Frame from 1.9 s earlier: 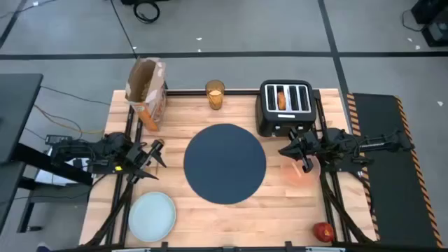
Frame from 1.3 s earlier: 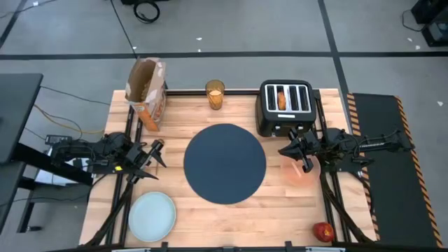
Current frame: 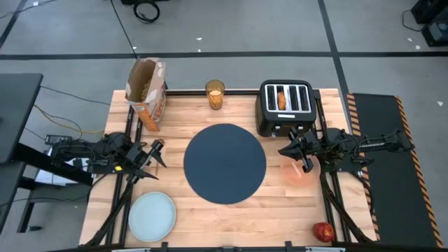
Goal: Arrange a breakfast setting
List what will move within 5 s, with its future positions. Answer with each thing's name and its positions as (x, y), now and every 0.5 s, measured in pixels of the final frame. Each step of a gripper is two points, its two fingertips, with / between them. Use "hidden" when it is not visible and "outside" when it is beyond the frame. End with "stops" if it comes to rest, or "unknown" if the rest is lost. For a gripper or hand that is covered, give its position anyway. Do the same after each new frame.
robot's left gripper: (167, 168)/(158, 179) (167, 168)/(158, 179) (167, 168)/(158, 179) (167, 168)/(158, 179) (167, 168)/(158, 179) (167, 168)/(158, 179) (167, 168)/(158, 179) (162, 165)/(154, 177) (160, 154)/(152, 166) (177, 156)/(171, 167) (186, 176)/(184, 185)
robot's right gripper: (278, 152)/(278, 151) (278, 152)/(278, 151) (278, 152)/(278, 151) (278, 152)/(278, 151) (280, 146)/(280, 145) (289, 150)/(289, 150) (287, 149)/(287, 149) (285, 149)/(285, 149) (284, 147)/(284, 147) (283, 145)/(282, 140) (283, 145)/(282, 140)

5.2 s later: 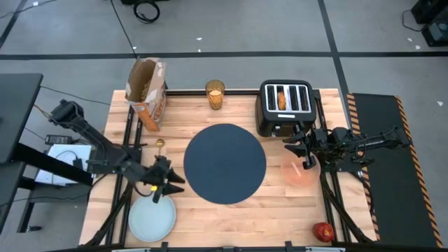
gold spoon: (158, 157) (158, 157) (158, 157) (158, 157) (158, 157) (158, 157) (159, 157) (161, 159) (179, 157) (201, 149) (213, 139)
robot's left gripper: (186, 185)/(185, 192) (177, 196)/(179, 199) (159, 159)/(163, 159) (162, 156)/(169, 157) (169, 158)/(178, 160) (155, 153)/(164, 151) (159, 153)/(166, 151) (163, 153)/(163, 153) (184, 148)/(185, 149) (211, 143)/(212, 143) (218, 132)/(218, 133)
robot's right gripper: (283, 145)/(282, 140) (282, 145)/(281, 141) (281, 143)/(280, 139) (281, 142)/(280, 138) (280, 142)/(280, 138) (279, 143)/(279, 139) (280, 143)/(279, 139) (284, 140)/(283, 135) (276, 152)/(275, 147) (251, 160)/(252, 155) (220, 150)/(223, 145)

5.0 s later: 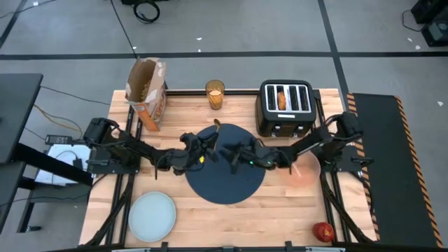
gold spoon: (214, 138) (214, 136) (213, 136) (213, 136) (216, 138) (235, 148) (254, 158) stops
robot's left gripper: (218, 132)/(218, 132) (215, 129)/(216, 129) (215, 129)/(215, 129) (214, 128)/(215, 128) (213, 131)/(217, 134) (200, 175)/(203, 187) (196, 189)/(199, 201) (189, 201)/(191, 213) stops
robot's right gripper: (218, 151)/(222, 145) (210, 148)/(213, 145) (211, 145)/(212, 144) (211, 144)/(212, 143) (211, 146)/(211, 145) (224, 165)/(225, 165) (252, 168)/(253, 168) (252, 167)/(253, 167) (253, 169)/(256, 169) (256, 162)/(260, 162) (256, 158)/(259, 157)

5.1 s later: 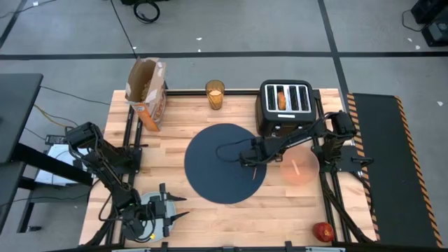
robot's left gripper: (188, 200)/(190, 212) (188, 200)/(189, 212) (188, 200)/(189, 212) (188, 200)/(189, 212) (188, 200)/(189, 212) (188, 200)/(189, 212) (188, 200)/(189, 212) (189, 199)/(190, 211) (195, 194)/(197, 206) (204, 190)/(206, 202) (204, 190)/(206, 202)
robot's right gripper: (257, 157)/(260, 157) (258, 158)/(259, 157) (256, 157)/(257, 157) (256, 160)/(257, 160) (258, 160)/(260, 160) (258, 161)/(261, 161) (258, 158)/(262, 158) (263, 157)/(267, 155) (282, 173)/(286, 168) (282, 174)/(289, 168) (283, 177)/(287, 173)

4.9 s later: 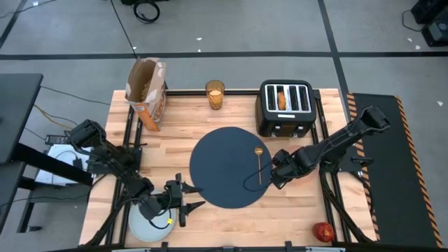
translucent pink bowl: (299, 165) (296, 161) (271, 159) (240, 158) (230, 157) stops
robot's left gripper: (204, 190)/(206, 202) (203, 192)/(205, 204) (195, 199)/(196, 212) (183, 212)/(181, 226) (181, 214)/(179, 228) (181, 213)/(179, 226) (181, 213)/(179, 226) (184, 205)/(183, 218) (201, 176)/(203, 193) (180, 107)/(192, 123) (143, 82)/(159, 93)
robot's right gripper: (282, 176)/(287, 171) (285, 176)/(286, 175) (255, 184)/(255, 184) (238, 178)/(237, 178) (241, 176)/(240, 175) (241, 176)/(241, 175) (241, 177)/(238, 173) (239, 181)/(236, 174) (249, 182)/(248, 176) (266, 186)/(266, 180) (269, 183)/(269, 177)

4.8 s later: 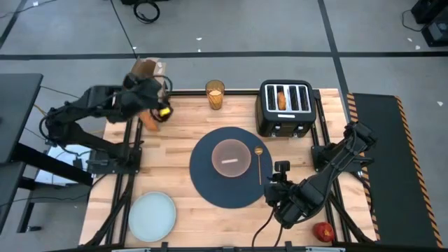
orange cereal box: (147, 93) (147, 93) (147, 93) (147, 94) (146, 94) (149, 96) (159, 100) (168, 104) (170, 102) (164, 100) (162, 100)
robot's left gripper: (156, 82)/(170, 95) (145, 88)/(159, 99) (145, 95)/(156, 105) (143, 101)/(154, 111) (146, 104)/(151, 108) (148, 105)/(149, 105) (146, 104)/(146, 104) (151, 117)/(151, 117) (151, 117)/(151, 117) stops
robot's right gripper: (268, 184)/(268, 178) (268, 185)/(268, 179) (267, 187)/(267, 181) (266, 187)/(266, 180) (264, 188)/(264, 182) (252, 188)/(252, 182) (221, 174)/(225, 158) (215, 142)/(216, 135) (201, 138)/(198, 133) (201, 136)/(196, 132) (199, 137)/(195, 134)

